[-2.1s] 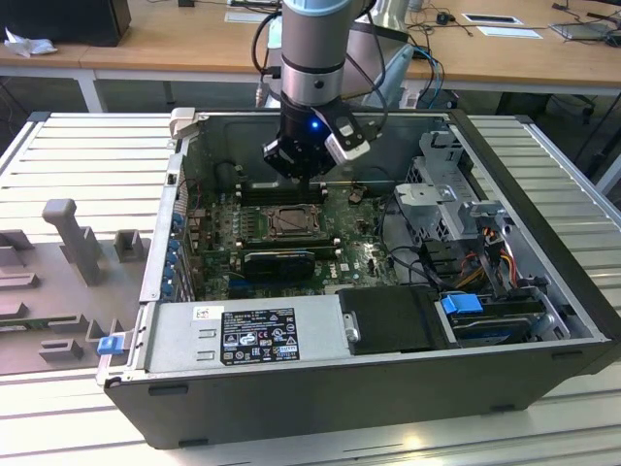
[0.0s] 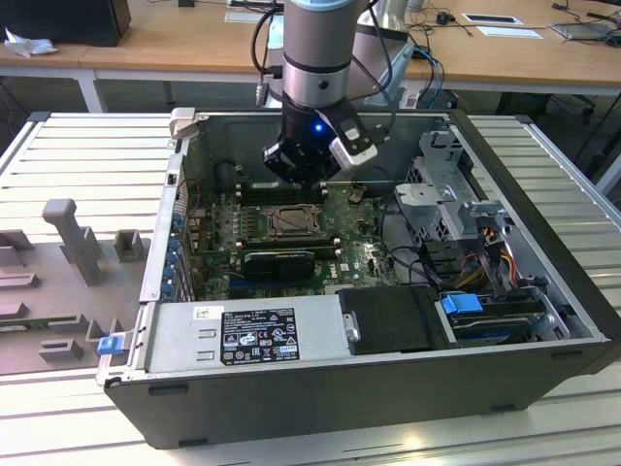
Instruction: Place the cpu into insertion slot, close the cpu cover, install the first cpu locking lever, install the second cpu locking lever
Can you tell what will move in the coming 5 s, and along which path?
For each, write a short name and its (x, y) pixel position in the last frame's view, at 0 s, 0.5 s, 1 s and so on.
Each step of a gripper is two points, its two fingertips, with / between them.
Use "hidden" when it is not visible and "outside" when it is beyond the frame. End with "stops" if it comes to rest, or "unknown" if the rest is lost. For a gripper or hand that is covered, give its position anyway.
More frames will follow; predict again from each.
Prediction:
gripper: (306, 199)/(305, 199) (306, 197)/(305, 197) (306, 201)/(306, 201) (307, 205)/(306, 205) (307, 207)/(306, 207) (307, 209)/(307, 209) (307, 213)/(306, 213) (306, 218)/(305, 218) stops

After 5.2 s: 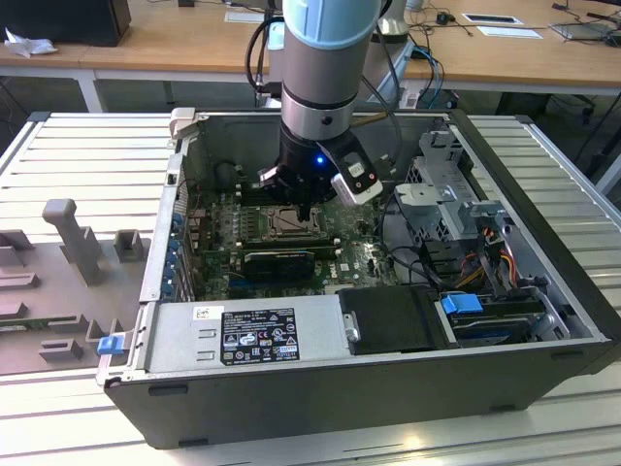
metal cpu locking lever: (292, 224) (292, 224) (292, 224) (292, 224) (291, 227) (291, 231) (290, 234) stops
gripper: (303, 218)/(303, 218) (301, 219)/(301, 219) (296, 220)/(295, 220) (286, 225)/(285, 225) (279, 233)/(279, 233) (275, 234)/(274, 234) (271, 236)/(271, 236) stops

